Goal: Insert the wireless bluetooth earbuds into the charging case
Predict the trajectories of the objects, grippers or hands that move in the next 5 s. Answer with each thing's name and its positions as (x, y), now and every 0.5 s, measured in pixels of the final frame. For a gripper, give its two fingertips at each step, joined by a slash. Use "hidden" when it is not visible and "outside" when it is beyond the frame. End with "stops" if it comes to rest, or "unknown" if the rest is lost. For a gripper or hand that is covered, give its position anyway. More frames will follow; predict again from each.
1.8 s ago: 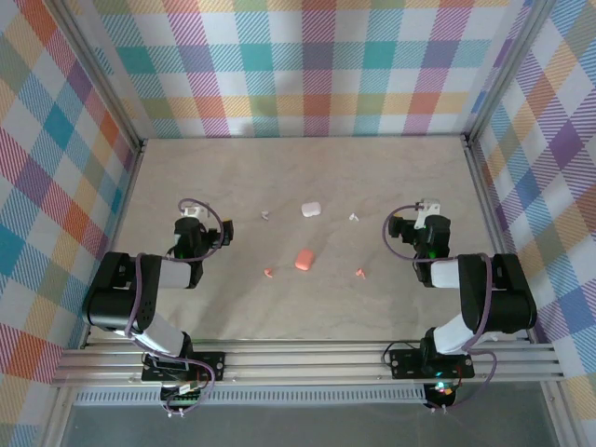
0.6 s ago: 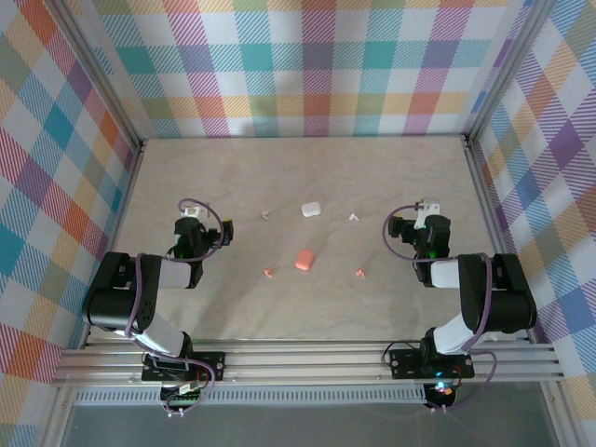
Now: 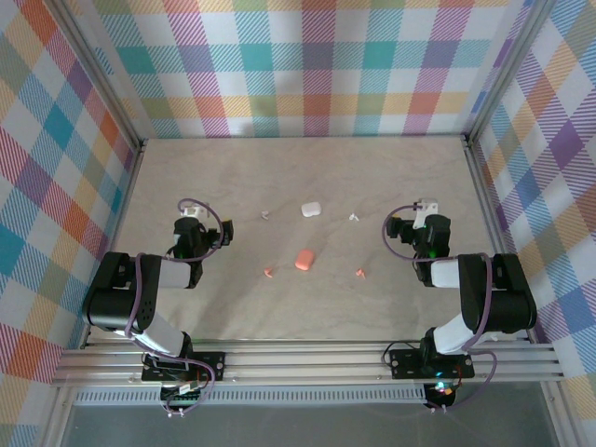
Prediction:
pink charging case: (304, 259) (304, 259) (304, 259) (304, 259) (304, 259) (306, 259) (311, 254) (316, 245) hidden hidden hidden
robot's left gripper: (194, 222)/(224, 221) (187, 195)/(217, 190) (220, 241)/(247, 238) (219, 259)/(243, 255) (223, 264)/(247, 260) (219, 258)/(246, 253) (223, 250)/(248, 247) (246, 243)/(268, 250) (286, 217)/(305, 232) (298, 197)/(313, 207) (300, 196)/(310, 203)
robot's right gripper: (395, 215)/(426, 216) (388, 179)/(415, 181) (309, 249)/(330, 232) (296, 268)/(307, 245) (299, 270)/(309, 247) (300, 266)/(308, 250) (305, 261)/(317, 249) (304, 225)/(321, 219) (289, 187)/(307, 186) (289, 191)/(306, 192) (288, 191)/(305, 193)

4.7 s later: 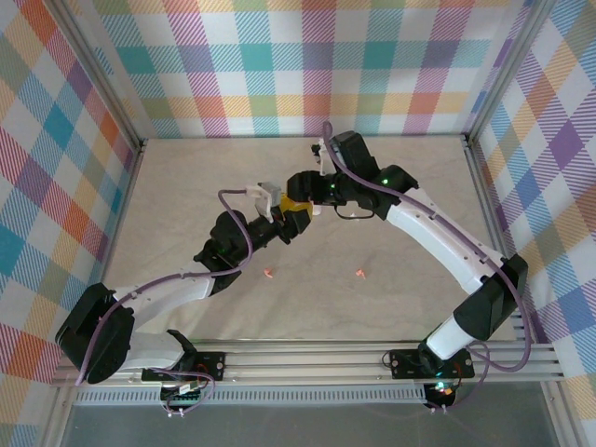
pink charging case: hidden hidden hidden (277, 176) (277, 170) (279, 168) (282, 166) (284, 165) (288, 174) (291, 183) (294, 189)
robot's left gripper: (300, 197)/(311, 205) (299, 195)/(310, 202) (301, 194)/(306, 197) (281, 178)/(284, 180) (280, 171)/(282, 172) (285, 169)/(285, 169) (288, 169)/(289, 170) (289, 167)/(289, 168) (279, 176)/(283, 180) (283, 189)/(286, 196) (288, 191)/(289, 194)
robot's right gripper: (289, 190)/(306, 191) (289, 193)/(305, 195) (290, 190)/(306, 193) (317, 175)/(329, 180) (308, 170)/(313, 172) (296, 173)/(299, 175) (293, 172)/(295, 174) (293, 170)/(293, 171) (301, 178)/(302, 177) (306, 190)/(307, 188) (306, 191)/(307, 190)

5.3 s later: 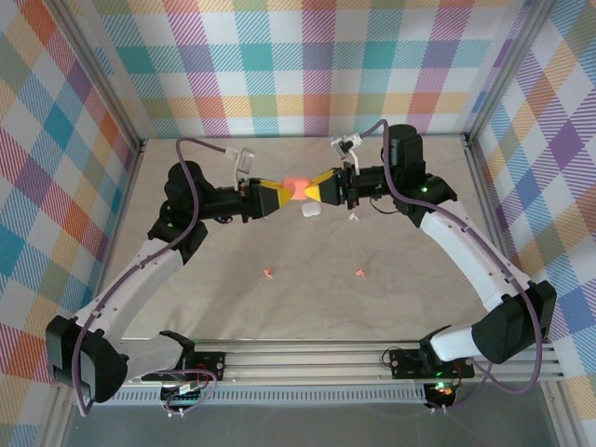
pink charging case: (296, 188) (296, 189) (297, 190) (292, 192) (279, 219) (281, 223) (283, 226) (284, 230) (282, 232) stops
robot's left gripper: (291, 192)/(292, 195) (296, 195)/(297, 198) (294, 193)/(296, 197) (289, 196)/(290, 197) (276, 222)/(277, 225) (282, 233)/(283, 237) (282, 236)/(283, 239) (281, 236)/(282, 240) (281, 233)/(282, 237) (277, 240)/(279, 243) (276, 238)/(277, 242)
robot's right gripper: (307, 191)/(307, 189) (306, 192)/(306, 190) (307, 193)/(307, 191) (307, 197)/(310, 187) (302, 220)/(310, 201) (289, 232)/(298, 209) (291, 216)/(304, 198) (299, 206)/(315, 193) (339, 221)/(359, 217) (341, 267)/(358, 255) (349, 273)/(360, 264)

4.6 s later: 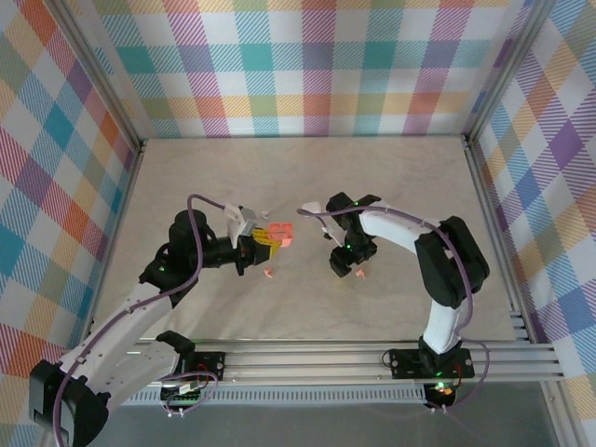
pink charging case: (280, 235) (279, 233) (278, 232) (277, 231) (276, 231) (275, 232) (275, 232) (277, 224) (295, 228) (306, 221) (311, 215)
robot's left gripper: (277, 240)/(278, 243) (276, 237)/(277, 241) (275, 237)/(277, 240) (275, 237)/(276, 240) (274, 236)/(276, 239) (272, 238)/(274, 241) (271, 238)/(273, 241) (275, 231)/(277, 234) (293, 234)/(295, 238) (304, 228)/(307, 231) (311, 224)/(313, 227)
robot's right gripper: (343, 271)/(359, 260) (349, 273)/(360, 264) (350, 274)/(362, 265) (353, 275)/(362, 268) (353, 276)/(362, 270) (356, 276)/(362, 272) (356, 273)/(361, 270) (352, 245)/(357, 243) (345, 225)/(351, 222) (339, 201)/(345, 198) (324, 203)/(330, 200)

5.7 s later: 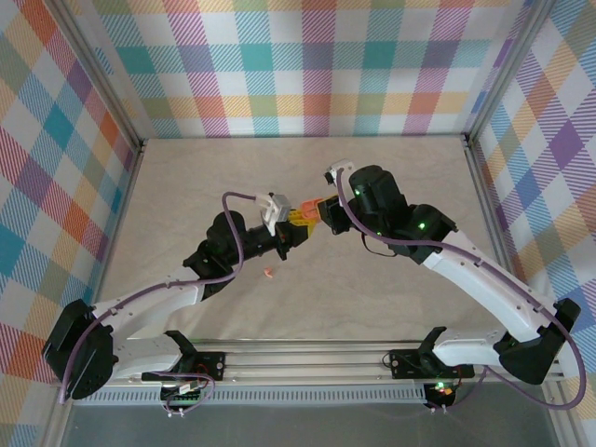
pink charging case: (312, 211) (314, 210) (315, 211) (315, 212) (314, 210) (307, 208) (278, 221) (247, 242) (234, 250) (230, 251) (229, 251)
pink earbud: hidden hidden hidden hidden hidden hidden (283, 221) (253, 242) (240, 250) (235, 251) (235, 251)
robot's left gripper: (311, 218)/(314, 221) (313, 217)/(315, 221) (312, 219)/(315, 222) (313, 220)/(315, 223) (313, 217)/(315, 220) (309, 213)/(311, 216) (275, 228)/(278, 231) (241, 251)/(245, 254) (234, 258)/(238, 261) (229, 258)/(233, 261) (229, 258)/(233, 261)
robot's right gripper: (320, 204)/(326, 201) (321, 205)/(326, 202) (318, 210)/(325, 207) (316, 212)/(326, 207) (310, 212)/(325, 204) (307, 207)/(325, 198) (312, 206)/(325, 201) (289, 226)/(301, 224) (260, 262)/(272, 258) (261, 269)/(273, 264) (264, 276)/(275, 270)

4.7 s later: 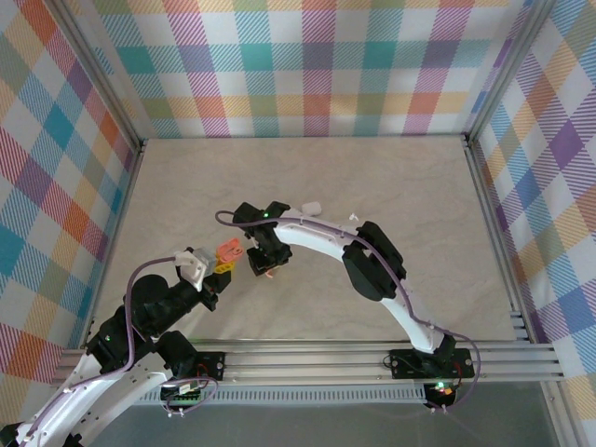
pink charging case: (229, 251) (229, 251) (228, 251) (228, 251) (237, 250) (251, 247) (266, 243) (273, 241) stops
pink earbud: (235, 251) (235, 251) (234, 251) (234, 251) (242, 250) (257, 247) (271, 244) (279, 242) stops
pink earbud: (268, 273) (268, 273) (268, 273) (271, 272) (299, 263) (322, 257) stops
robot's left gripper: (229, 258)/(233, 261) (229, 258)/(233, 261) (229, 259)/(232, 261) (229, 258)/(232, 261) (234, 258)/(237, 260) (250, 254)/(253, 257) (268, 250)/(271, 252) stops
robot's right gripper: (261, 272)/(273, 266) (263, 275)/(275, 270) (263, 275)/(274, 270) (267, 273)/(275, 270) (289, 261)/(297, 258) (319, 256)/(328, 255) (318, 255)/(334, 253) (314, 248)/(327, 245) (317, 253)/(330, 249) stops

